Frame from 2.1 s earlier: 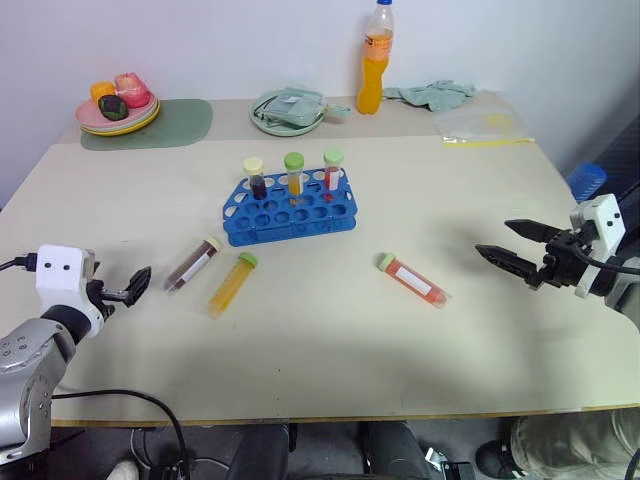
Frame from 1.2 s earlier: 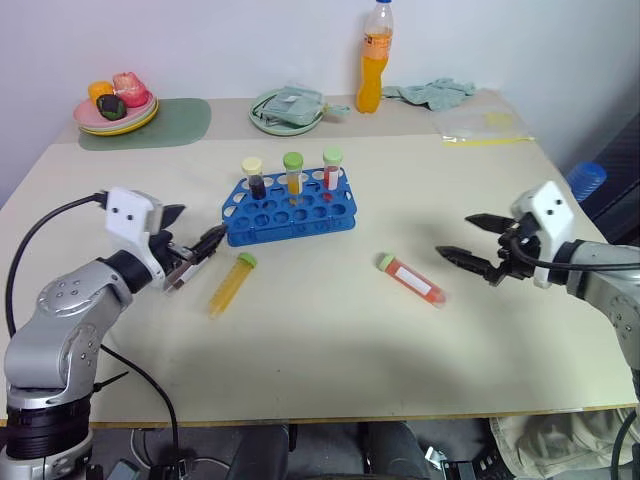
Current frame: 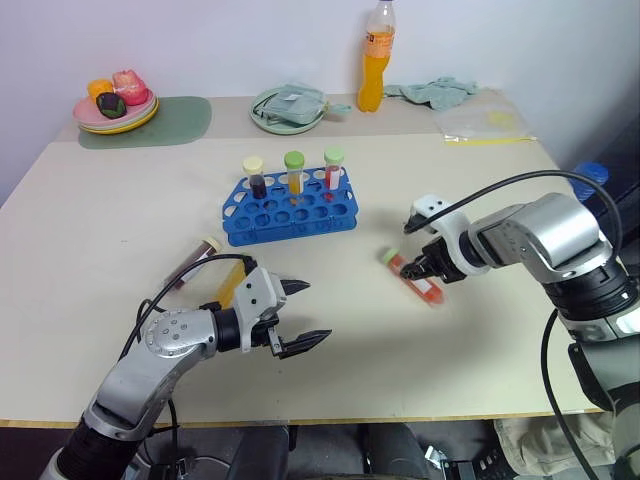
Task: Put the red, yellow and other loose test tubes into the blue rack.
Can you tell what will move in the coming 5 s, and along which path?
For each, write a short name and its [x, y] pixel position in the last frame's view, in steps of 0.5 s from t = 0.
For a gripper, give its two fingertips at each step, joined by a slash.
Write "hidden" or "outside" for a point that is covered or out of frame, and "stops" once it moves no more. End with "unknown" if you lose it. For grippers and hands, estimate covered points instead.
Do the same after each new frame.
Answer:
red test tube with green cap: [413, 277] [369, 220] [332, 178] [329, 176] [329, 179] [331, 181] [329, 184] [333, 197] stops
yellow test tube with green cap: [232, 285] [228, 286] [224, 288] [224, 288] [224, 288] [224, 288] [224, 288] [224, 288] [224, 288] [226, 287] [227, 237]
left gripper: [311, 285]/[332, 331] [283, 262]/[310, 296] [253, 238]/[287, 260] [250, 237]/[284, 259] [251, 237]/[285, 260] [252, 238]/[286, 261] [252, 234]/[286, 257] [246, 214]/[284, 240] [217, 252]/[256, 272] [218, 272]/[242, 285] [224, 224]/[240, 233]
right gripper: [400, 274]/[413, 265] [359, 218]/[374, 210] [323, 173]/[341, 168] [321, 171]/[338, 166] [320, 173]/[337, 169] [322, 175]/[340, 171] [320, 173]/[341, 166] [326, 162]/[359, 146] [338, 225]/[361, 194] [330, 269]/[346, 230] [333, 279]/[348, 241]

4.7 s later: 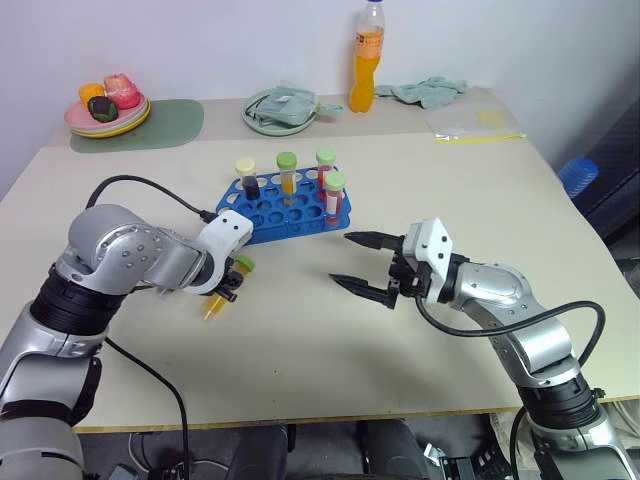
yellow test tube with green cap: [227, 287] [227, 204] [269, 194] [305, 184] [308, 182] [307, 182] [307, 183] [310, 184] [309, 185] [304, 184] [298, 195]
left gripper: [221, 278]/[236, 286] [226, 188]/[243, 198] [265, 182]/[283, 188] [300, 176]/[318, 179] [297, 175]/[322, 179] [280, 164]/[319, 174] [278, 170]/[325, 183] [295, 181]/[330, 189] [305, 181]/[326, 186] [300, 179]/[321, 184] [289, 187]/[311, 191]
right gripper: [328, 275]/[344, 235] [336, 281]/[351, 245] [337, 278]/[354, 244] [338, 276]/[357, 244] [339, 276]/[358, 244] [339, 275]/[357, 243] [338, 276]/[356, 243] [335, 277]/[353, 244] stops

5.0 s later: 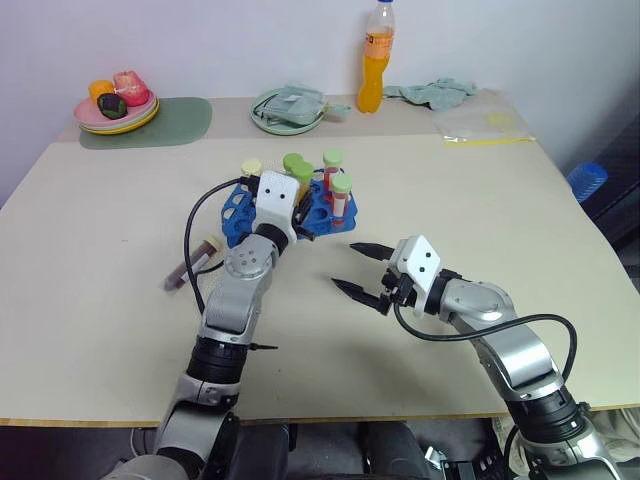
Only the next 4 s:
dark brown test tube with cream cap: [193, 264] hidden hidden [190, 263] [209, 228] [249, 187] [269, 191] [265, 192] [259, 206]
left gripper: [289, 187]/[311, 191] [236, 153]/[284, 166] [212, 198]/[246, 208] [189, 243]/[209, 251] [203, 217]/[222, 223] [239, 179]/[262, 182] [262, 182]/[281, 185] [256, 183]/[276, 186] [239, 188]/[284, 197]
right gripper: [331, 278]/[349, 245] [332, 279]/[350, 246] [334, 290]/[350, 256] [336, 302]/[349, 265] [333, 292]/[349, 260] [327, 277]/[349, 249] stops

